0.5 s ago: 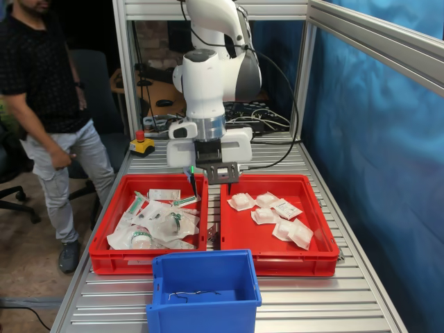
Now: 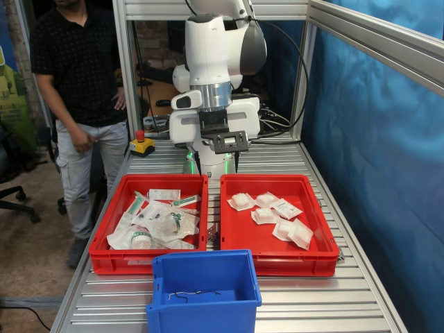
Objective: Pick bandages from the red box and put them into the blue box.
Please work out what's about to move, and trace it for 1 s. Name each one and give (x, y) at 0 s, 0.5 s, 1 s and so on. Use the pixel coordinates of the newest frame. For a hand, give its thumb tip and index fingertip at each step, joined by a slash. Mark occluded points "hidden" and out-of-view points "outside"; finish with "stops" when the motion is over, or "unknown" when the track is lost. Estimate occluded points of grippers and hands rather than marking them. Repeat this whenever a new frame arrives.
human hand on the left: (96, 140)/(89, 149) (94, 158)/(92, 173) (116, 165)/(112, 177)

